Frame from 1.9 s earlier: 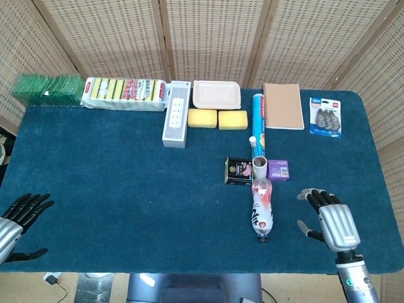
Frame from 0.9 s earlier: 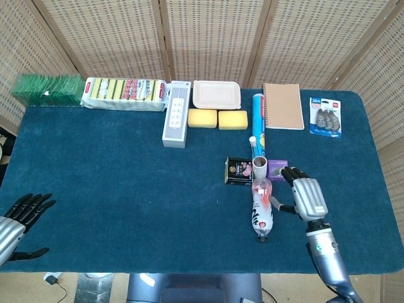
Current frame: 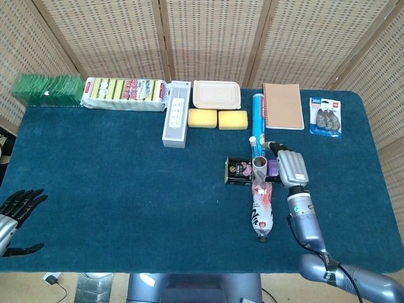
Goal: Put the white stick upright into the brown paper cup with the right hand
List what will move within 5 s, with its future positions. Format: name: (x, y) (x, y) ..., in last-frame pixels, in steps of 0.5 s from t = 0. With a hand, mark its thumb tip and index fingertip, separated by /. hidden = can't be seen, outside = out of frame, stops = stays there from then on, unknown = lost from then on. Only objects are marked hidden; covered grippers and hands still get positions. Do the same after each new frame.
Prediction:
clear stick with white cap: (255, 151) (255, 151) (255, 151) (255, 151) (255, 152) (255, 154) (254, 156) (253, 158) (252, 158) (252, 156) (254, 153)
right hand: (258, 172)/(263, 146) (260, 167)/(264, 143) (255, 168)/(259, 142) (251, 167)/(256, 145) (251, 165)/(255, 147) (254, 164)/(255, 150) (252, 163)/(254, 150) (250, 162)/(253, 151) (248, 161)/(250, 151) (247, 157)/(249, 149) (247, 153)/(250, 146)

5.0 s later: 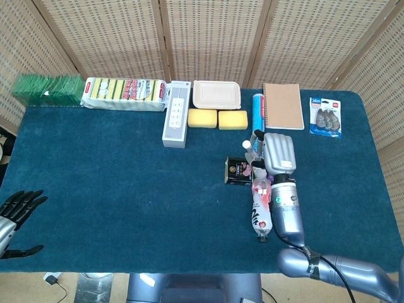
clear stick with white cap: (254, 153) (257, 148) (283, 176) (306, 202) (311, 215) (292, 241) (258, 251) (236, 235) (229, 213) (229, 184) (233, 166)
left hand: (44, 246)/(47, 198) (44, 249)/(49, 201) (46, 253)/(53, 205) (47, 255)/(55, 208) (46, 257)/(55, 210) (46, 257)/(54, 210) (48, 256)/(56, 209) (49, 256)/(58, 209) (48, 256)/(57, 209) (50, 254)/(59, 207) (52, 251)/(62, 204)
right hand: (247, 153)/(249, 146) (253, 152)/(257, 143) (274, 175)/(280, 171) (293, 197)/(300, 196) (296, 207)/(304, 207) (276, 232)/(285, 234) (243, 241)/(252, 243) (222, 228)/(230, 228) (217, 207)/(224, 207) (218, 180)/(225, 179) (224, 162)/(230, 160)

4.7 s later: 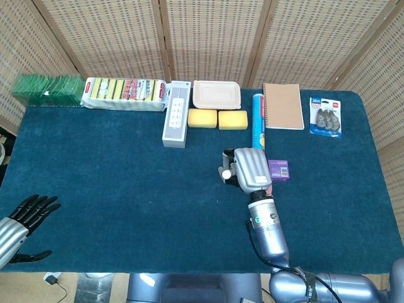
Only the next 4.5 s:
clear stick with white cap: (230, 172) (237, 161) (244, 157) (251, 158) (251, 163) (251, 164) (254, 163) (258, 162) stops
right hand: (220, 168)/(226, 167) (228, 157)/(234, 155) (236, 154)/(242, 152) (244, 154)/(250, 153) (243, 159)/(249, 157) (242, 160)/(249, 158) (246, 161)/(251, 157) (251, 162)/(255, 155) (254, 162)/(257, 149) (255, 166)/(257, 146)

